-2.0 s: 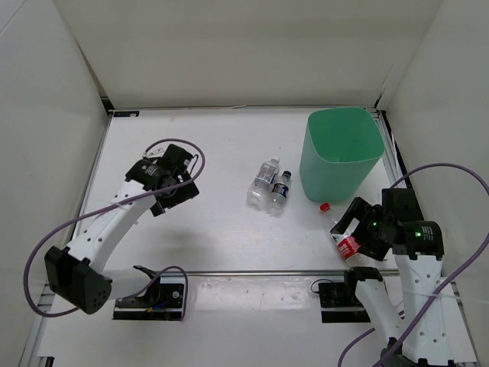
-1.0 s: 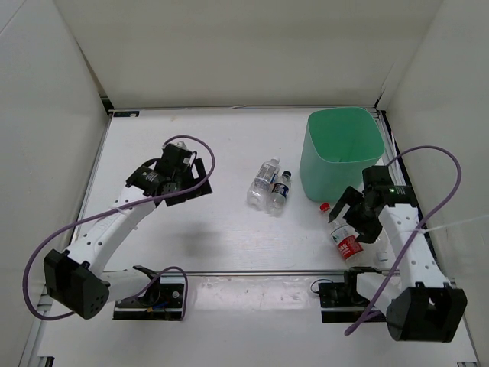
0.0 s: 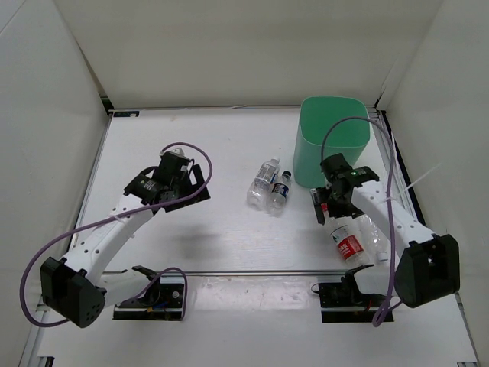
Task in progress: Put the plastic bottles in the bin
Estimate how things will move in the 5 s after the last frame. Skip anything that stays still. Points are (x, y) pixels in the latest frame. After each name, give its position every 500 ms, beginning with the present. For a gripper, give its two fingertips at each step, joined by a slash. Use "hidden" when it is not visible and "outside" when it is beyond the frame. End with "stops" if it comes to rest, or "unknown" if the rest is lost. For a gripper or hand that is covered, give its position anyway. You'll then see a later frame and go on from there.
green bin: (331, 141) (332, 140) (332, 138) (332, 138) (332, 138) (332, 138) (332, 138) (332, 138) (332, 137) (333, 133) (333, 132)
bottle with red cap and red label: (342, 236) (342, 236) (334, 240) (307, 203) (318, 140) (329, 118) (333, 129) (340, 139) (335, 145) (334, 141) (334, 139)
robot's left gripper: (183, 204)/(208, 196) (180, 208)/(205, 200) (176, 216)/(201, 206) (176, 216)/(200, 207) (176, 208)/(201, 199) (173, 210)/(199, 201) (178, 207)/(204, 199) (184, 203)/(210, 195) (185, 212)/(210, 205) (184, 216)/(209, 209) (182, 221)/(207, 214)
robot's right gripper: (324, 222)/(352, 217) (327, 237)/(352, 225) (327, 240)/(337, 234) (297, 218)/(309, 209) (310, 100)/(328, 97) (328, 90)/(349, 89) (346, 122)/(380, 128) (360, 219)/(391, 217) (360, 235)/(389, 229) (363, 235)/(389, 227) (365, 235)/(379, 231)

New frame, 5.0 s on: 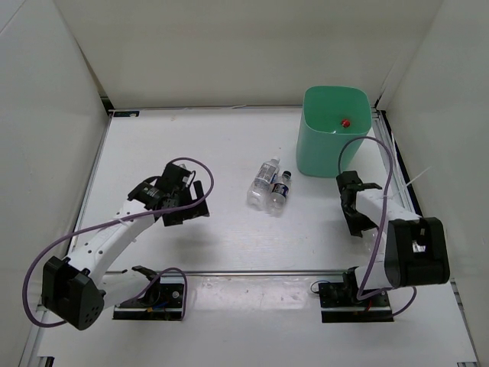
clear unlabeled bottle: (371, 233) (358, 220) (362, 176) (354, 119) (345, 121) (341, 132) stops
bottle with white cap and blue-white label: (263, 182) (263, 182) (263, 182) (263, 182) (263, 182) (263, 183) (263, 183) (262, 174) (268, 144) (281, 55) (313, 80)
robot's left gripper: (182, 221)/(207, 214) (184, 221)/(209, 214) (188, 209)/(213, 201) (190, 188)/(216, 180) (195, 179)/(220, 172) (230, 160)/(252, 158) (254, 174)/(274, 174) (257, 180)/(273, 179) (260, 141)/(278, 139) (275, 56)/(291, 51) (307, 81)/(322, 76)
robot's right gripper: (365, 235)/(379, 231) (350, 220)/(366, 217) (347, 181)/(365, 179) (349, 84)/(368, 85) (334, 91)/(364, 96) (338, 119)/(370, 127) (339, 148)/(372, 156) (339, 155)/(372, 162) (337, 160)/(368, 168) (351, 172)/(381, 183) (365, 180)/(396, 192)

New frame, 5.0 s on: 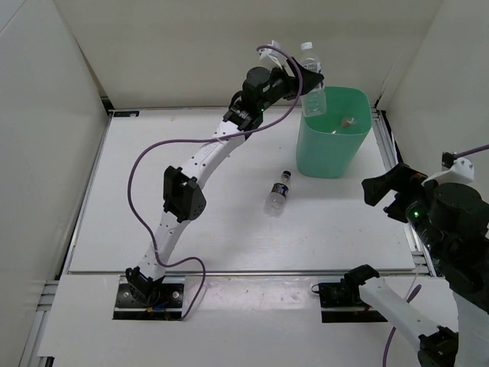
bottle with white cap and blue-white label: (313, 80) (323, 86) (322, 101) (325, 129) stops
small bottle with black cap and dark label: (279, 193) (279, 193) (279, 193) (279, 193) (279, 193) (280, 189) (280, 162) (294, 81) (320, 94) (324, 126) (314, 126)
robot's left gripper: (307, 81)/(322, 76) (318, 84)/(333, 80) (313, 96)/(331, 92) (289, 98)/(310, 102) (259, 179)/(278, 183) (271, 185)/(289, 188) (274, 187)/(287, 187) (287, 74)/(303, 76) (315, 91)/(330, 94) (317, 95)/(337, 98) (256, 114)/(281, 121)
robot's right gripper: (365, 180)/(396, 192) (367, 189)/(397, 200) (363, 194)/(393, 203) (347, 187)/(375, 195) (345, 193)/(372, 201) (350, 202)/(377, 211) (353, 205)/(380, 213) (353, 207)/(380, 217) (363, 211)/(391, 221) (369, 214)/(397, 226) (350, 191)/(382, 203)

